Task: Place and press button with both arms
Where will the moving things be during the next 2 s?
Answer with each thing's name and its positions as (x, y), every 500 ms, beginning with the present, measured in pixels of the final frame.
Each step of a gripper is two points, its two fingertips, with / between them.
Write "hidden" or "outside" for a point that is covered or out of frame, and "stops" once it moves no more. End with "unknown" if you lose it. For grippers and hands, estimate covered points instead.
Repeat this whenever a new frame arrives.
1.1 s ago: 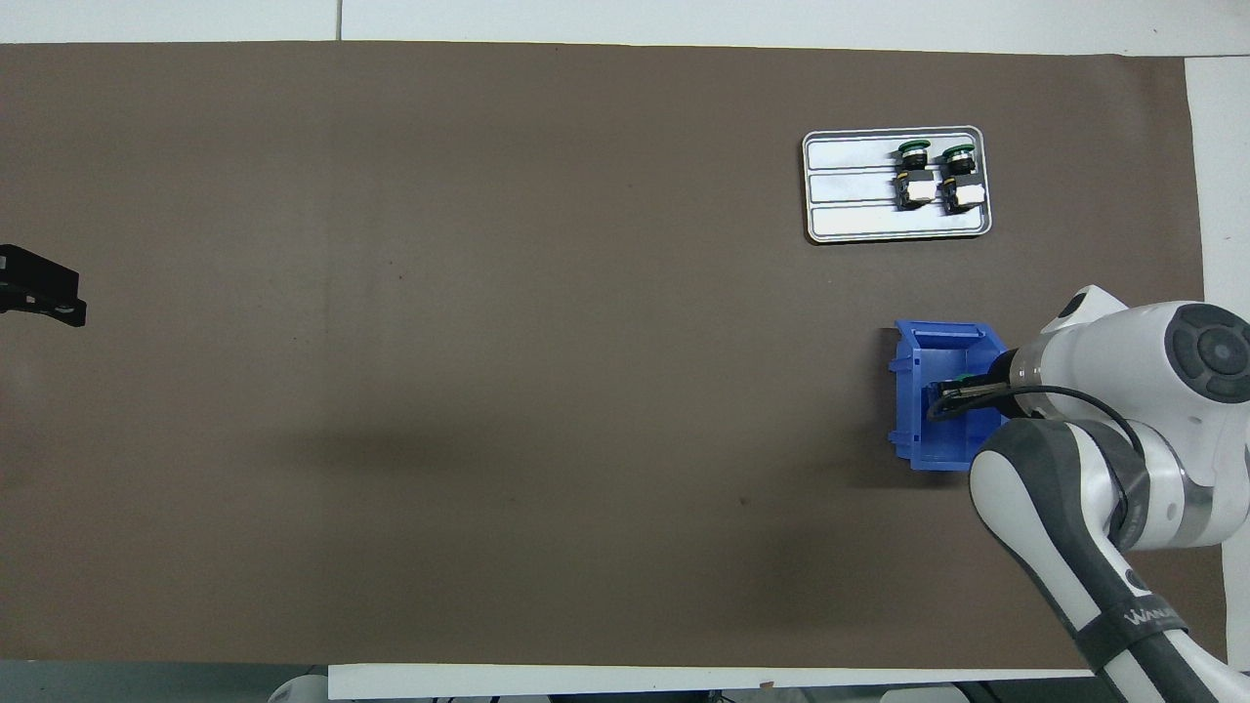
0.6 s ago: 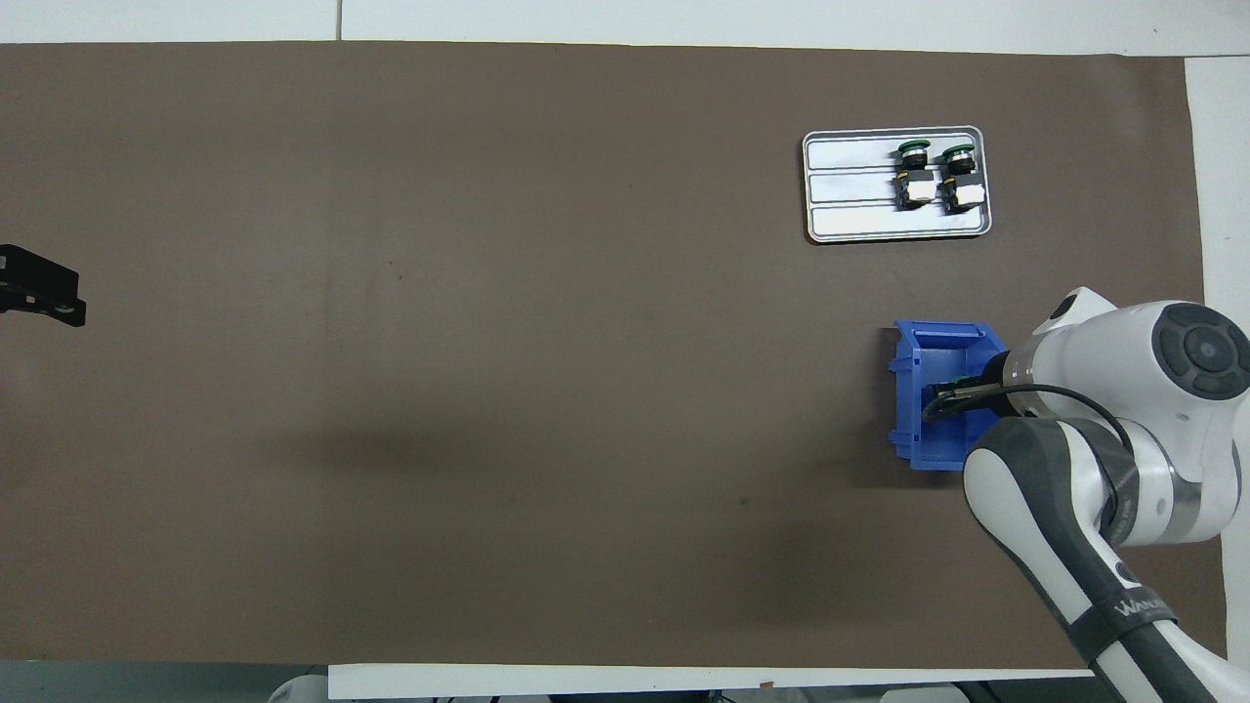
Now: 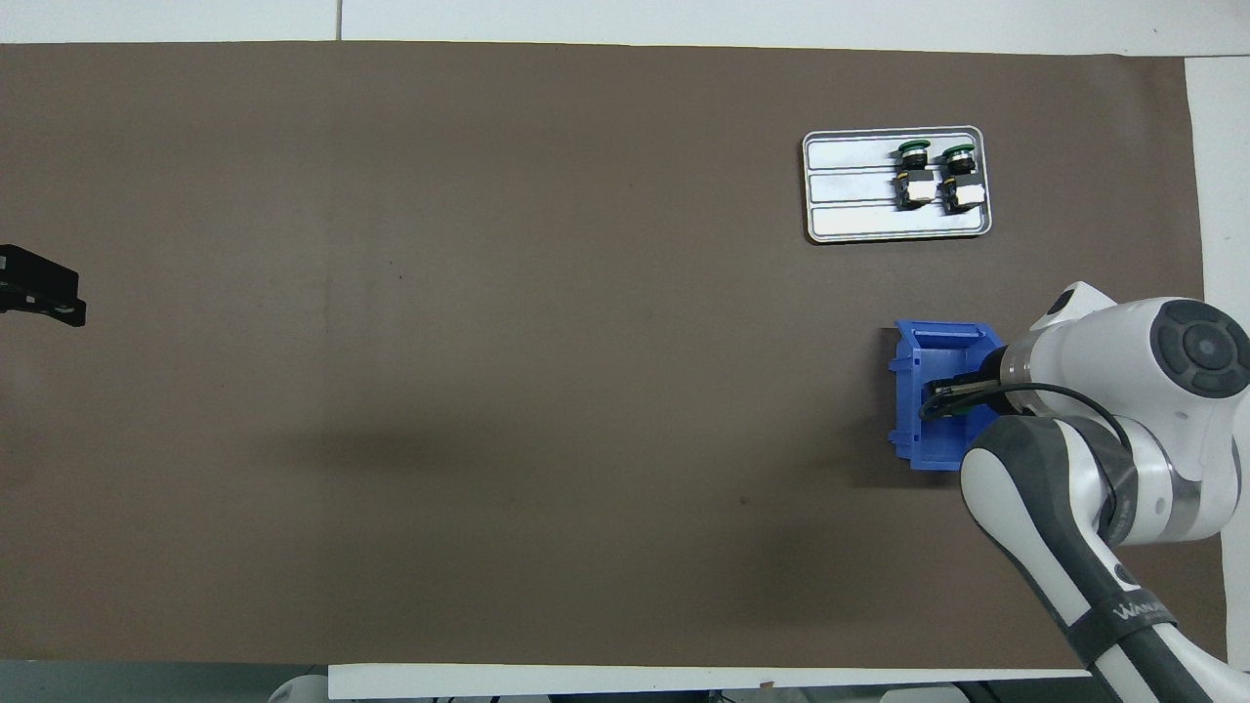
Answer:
robot's right gripper: (973, 391)/(934, 396) (1052, 353)/(968, 365) (1223, 337)/(1111, 347) outside/(1166, 315) outside/(1167, 316)

